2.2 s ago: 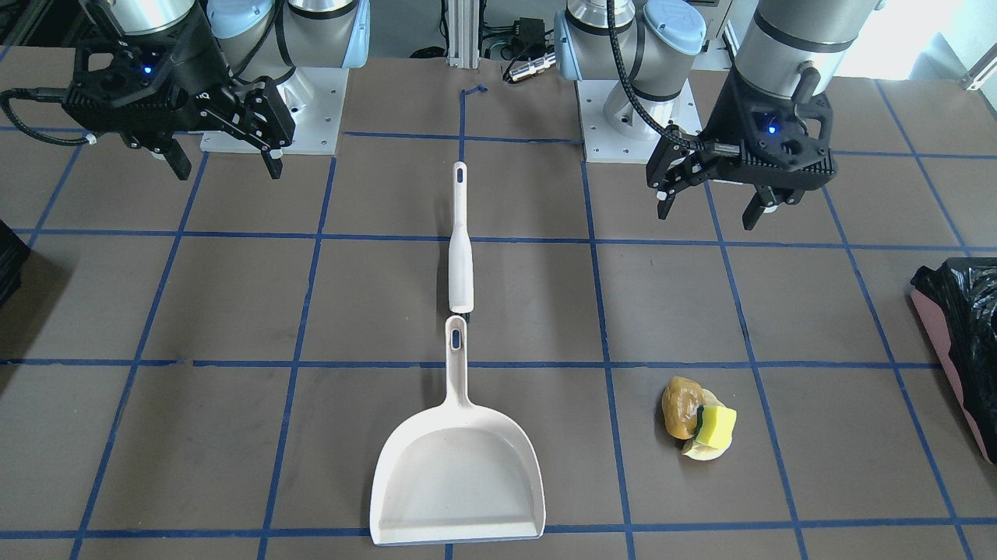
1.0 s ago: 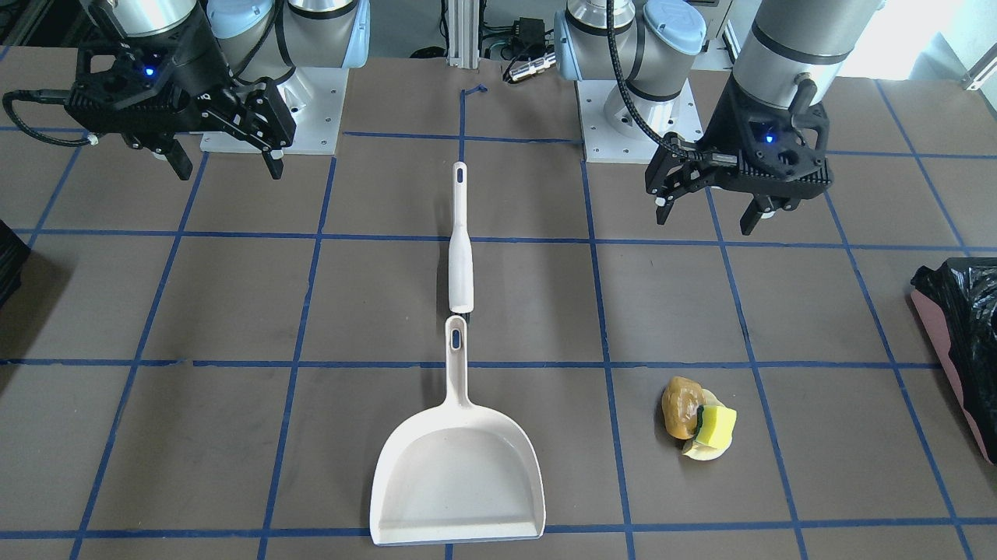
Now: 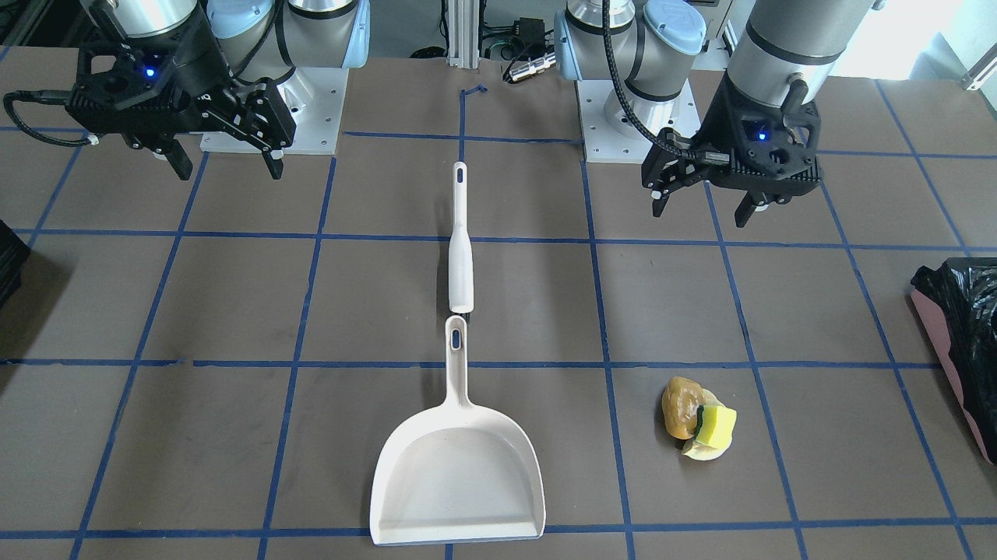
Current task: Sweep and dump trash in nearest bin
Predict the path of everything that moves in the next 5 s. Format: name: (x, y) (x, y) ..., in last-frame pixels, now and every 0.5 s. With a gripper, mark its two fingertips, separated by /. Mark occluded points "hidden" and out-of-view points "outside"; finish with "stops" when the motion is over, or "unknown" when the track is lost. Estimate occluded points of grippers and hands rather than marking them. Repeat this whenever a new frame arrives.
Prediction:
white dustpan: (458, 462) (458, 462) (458, 462) (458, 462) (458, 462) (458, 462) (458, 462) (457, 462) (451, 463) (445, 465) (482, 466)
robot's left gripper: (732, 223)/(657, 214) (726, 222)/(653, 214) (712, 269)/(639, 265) (648, 322)/(576, 318) (569, 374)/(500, 370) (504, 389)/(443, 388) (473, 372)/(421, 369) (476, 350)/(432, 347) (468, 350)/(435, 348) (463, 353)/(436, 351) (476, 358)/(454, 356)
robot's right gripper: (275, 174)/(191, 174) (275, 174)/(191, 174) (301, 154)/(222, 156) (378, 127)/(315, 127) (451, 151)/(397, 150) (477, 170)/(428, 169) (476, 176)/(435, 176) (474, 181)/(438, 180) (466, 182)/(447, 182) (465, 182)/(450, 181) (465, 175)/(451, 172)

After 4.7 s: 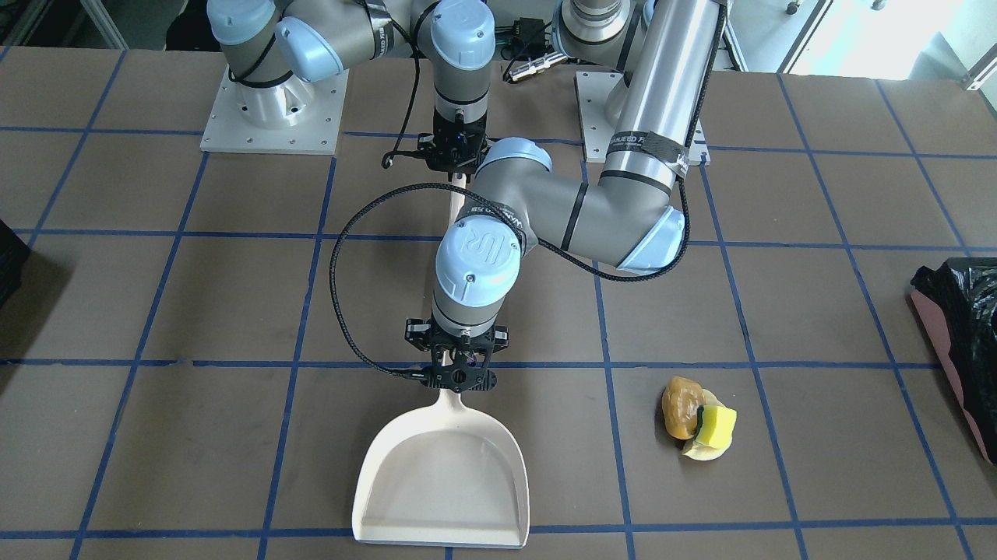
white hand brush: (453, 240) (440, 235) (427, 231) (413, 227) (460, 250) (508, 274) (548, 292) (580, 303) (612, 314) (628, 328) (646, 341)
white dustpan: (442, 465) (505, 466) (567, 467) (629, 468) (698, 426) (767, 383) (803, 371) (805, 392) (807, 413) (803, 419) (801, 420)
robot's left gripper: (461, 354)/(440, 352) (504, 363)/(483, 361) (603, 370)/(580, 365) (702, 374)/(680, 360) (798, 367)/(780, 347) (897, 348)/(886, 327) (948, 377)/(937, 355) (957, 424)/(948, 401) (927, 417)/(920, 395) (907, 415)/(900, 394) (904, 415)/(897, 394)
robot's right gripper: (465, 180)/(451, 178) (466, 174)/(453, 168) (470, 172)/(459, 164) (479, 178)/(468, 170) (500, 193)/(488, 184) (562, 225)/(551, 215) (630, 248)/(619, 238) (670, 258)/(658, 247) (683, 271)/(671, 260) (692, 281)/(680, 270) (705, 300)/(692, 289)

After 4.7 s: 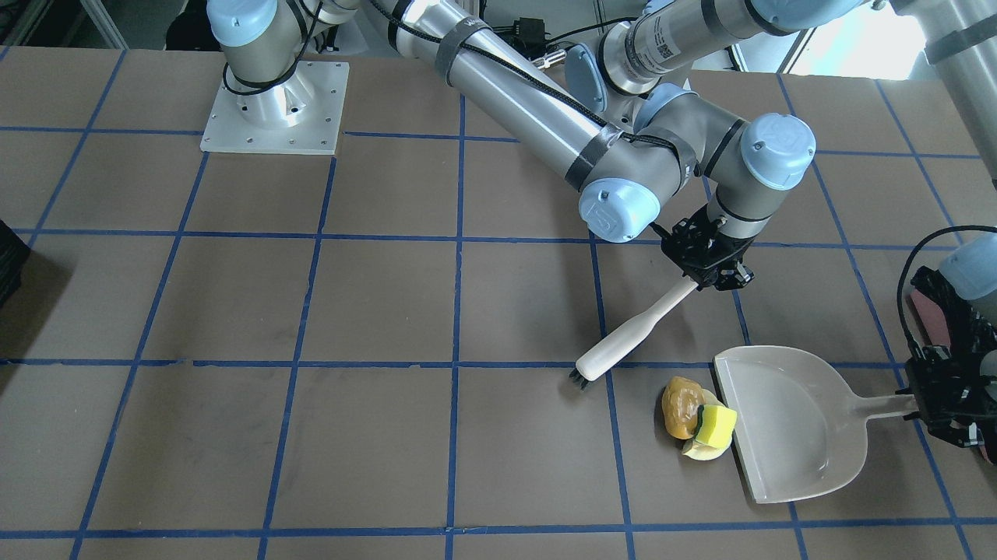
white hand brush: (632, 333) (653, 345) (674, 358) (697, 368) (726, 369) (722, 362) (645, 336) (569, 310) (502, 284) (468, 262) (464, 260)
white dustpan: (801, 420) (801, 420) (801, 420) (800, 420) (798, 421) (809, 420) (852, 413) (895, 407) (943, 394) (994, 370) hidden
brown potato-like lump: (682, 408) (693, 408) (703, 408) (722, 407) (769, 404) (814, 399) (857, 392) (901, 385) (948, 373) (995, 353) hidden
yellow sponge piece: (717, 426) (725, 427) (732, 428) (748, 431) (788, 435) (830, 436) (880, 427) (930, 417) (966, 411) hidden hidden
pale curved food slice: (709, 432) (713, 435) (718, 437) (730, 442) (767, 457) (809, 465) (860, 460) (911, 455) (947, 451) hidden hidden
robot's left gripper: (905, 415)/(898, 394) (905, 415)/(898, 394) (908, 413)/(901, 392) (908, 412)/(901, 391) (905, 413)/(897, 392) (908, 410)/(900, 389) (933, 401)/(924, 380) (983, 385)/(971, 364) outside outside outside
robot's right gripper: (698, 288)/(686, 277) (708, 305)/(696, 295) (708, 295)/(694, 287) (705, 279)/(689, 277) (700, 282)/(685, 285) (695, 281)/(681, 285) (657, 261)/(641, 262) (574, 238)/(558, 238) (495, 205)/(479, 205) (478, 189)/(462, 187) (475, 187)/(460, 184)

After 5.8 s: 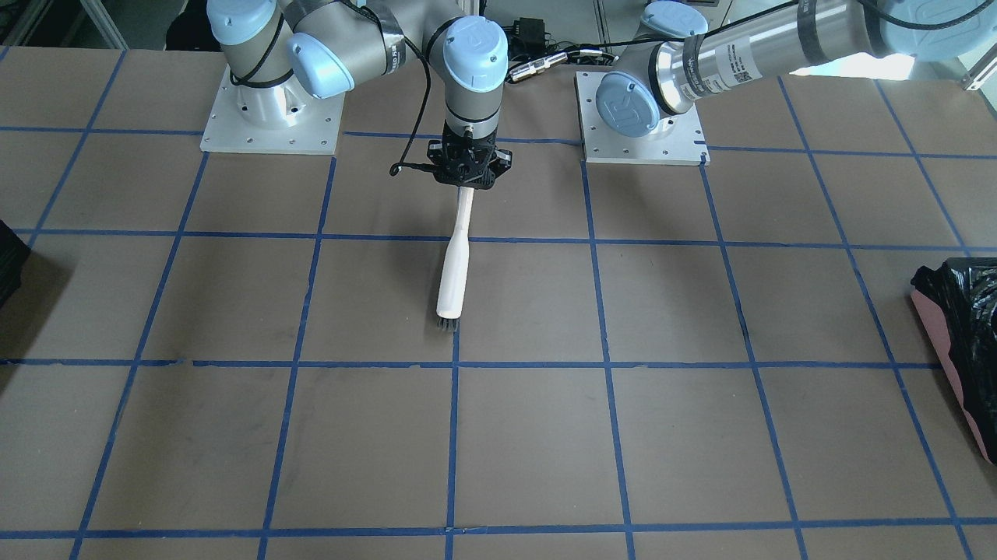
robot's right gripper: (474, 186)/(460, 183) (474, 186)/(460, 184) (486, 188)/(446, 181) (491, 193)/(440, 184) (476, 176)/(419, 170) (413, 153)/(346, 147) (344, 154)/(268, 145) (305, 168)/(225, 157) (293, 172)/(210, 165) (278, 174)/(195, 168) (279, 174)/(196, 169)

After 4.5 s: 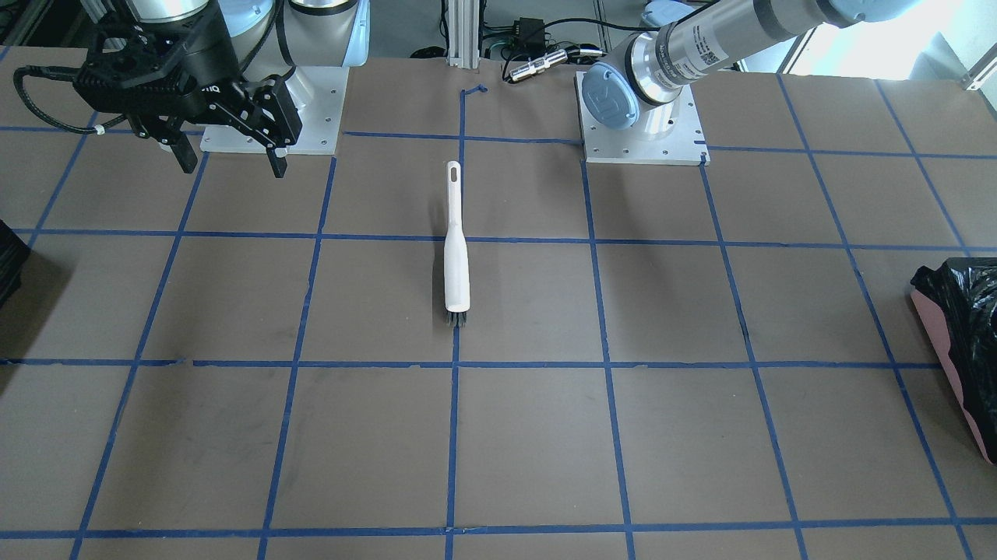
white dustpan: hidden hidden hidden (994, 526) (878, 537) (758, 548) (647, 548) (569, 507) (491, 467) (464, 461) (455, 468)
robot's left gripper: outside outside outside outside outside (841, 498)/(808, 487) (644, 428)/(619, 425) (536, 369)/(512, 366) (503, 341)/(480, 338) (492, 338)/(470, 336) (483, 350)/(461, 347)

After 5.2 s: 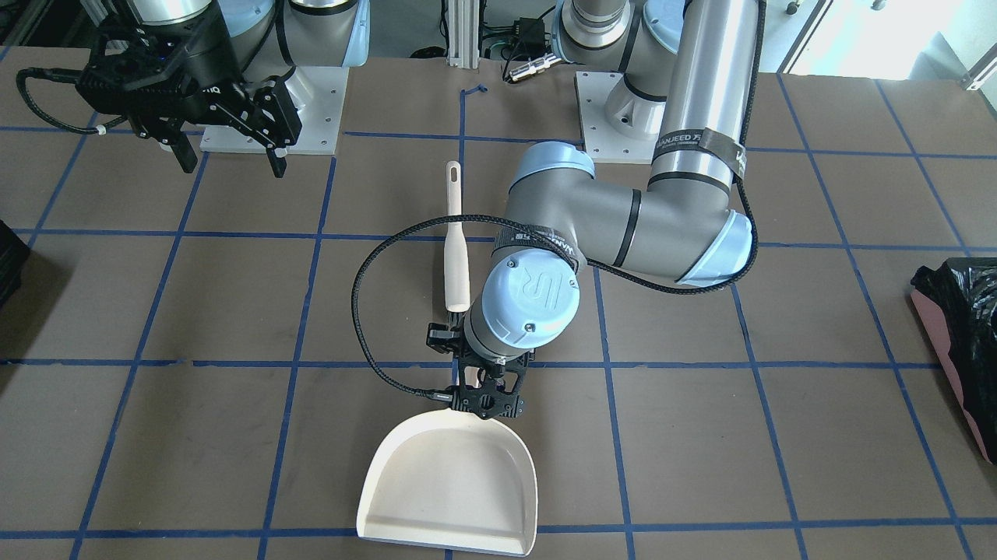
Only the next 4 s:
robot's left gripper: (479, 354)/(457, 351) (473, 356)/(452, 354) (481, 359)/(439, 356) (508, 355)/(444, 351) (594, 349)/(525, 353) (659, 284)/(586, 290) (675, 223)/(601, 222) (699, 204)/(625, 204) (713, 206)/(640, 206)

